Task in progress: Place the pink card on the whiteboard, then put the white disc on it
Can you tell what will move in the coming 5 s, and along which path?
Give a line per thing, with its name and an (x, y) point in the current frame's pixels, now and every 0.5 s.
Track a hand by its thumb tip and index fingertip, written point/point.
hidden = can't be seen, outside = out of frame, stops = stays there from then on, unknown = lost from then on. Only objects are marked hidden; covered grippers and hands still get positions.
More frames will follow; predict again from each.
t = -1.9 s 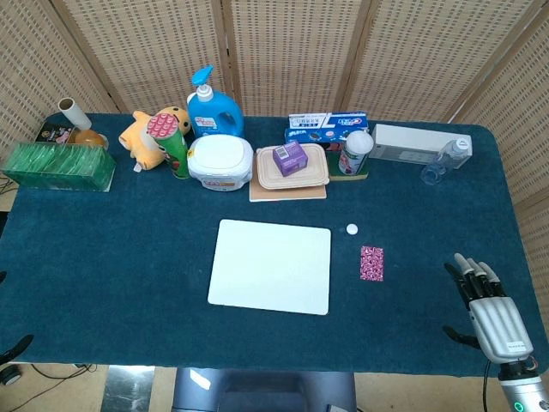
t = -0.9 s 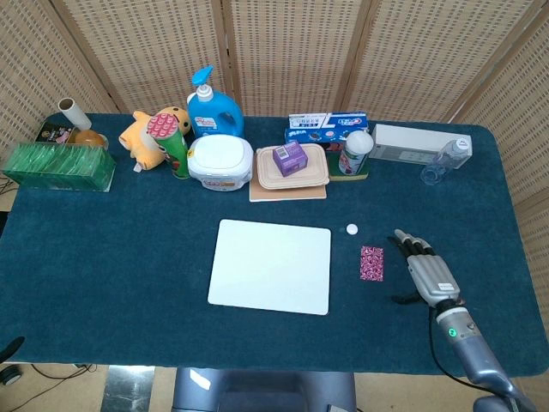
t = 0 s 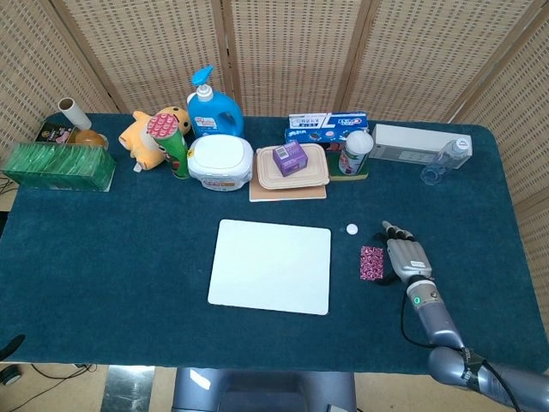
pink patterned card: (371, 264) (371, 264) (371, 264) (371, 264) (371, 262) (374, 266) (367, 264) (325, 257) (302, 261) (289, 264) (289, 264)
right robot hand: (376, 281)/(374, 237) (376, 282)/(374, 239) (376, 285)/(375, 240) (374, 283)/(374, 240) (373, 281)/(375, 241) (376, 280)/(376, 255) (369, 278)/(369, 253) (328, 270)/(327, 245) (306, 278)/(305, 244) (292, 281)/(291, 238) (313, 261)/(313, 220)

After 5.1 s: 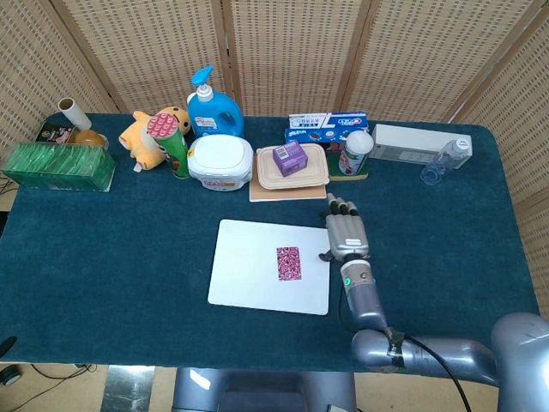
white disc: hidden (352, 229) (352, 229) (352, 229) (352, 229) (348, 229) (341, 230) (305, 248) (286, 260) stops
right robot hand: (320, 256)/(321, 215) (368, 242)/(371, 214) (359, 241)/(362, 218) (352, 239)/(356, 221) (351, 238)/(355, 222) (348, 237)/(352, 223) (341, 238)/(345, 224) (307, 256)/(309, 242) (288, 267)/(289, 253) stops

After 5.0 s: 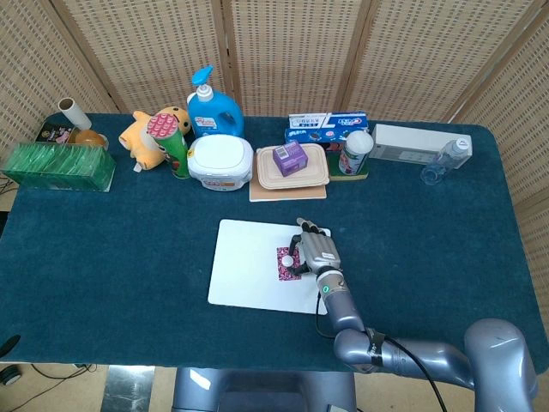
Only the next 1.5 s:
right robot hand: (289, 269)/(291, 254) (287, 269)/(287, 243) (309, 262)/(307, 234) (331, 251)/(331, 221)

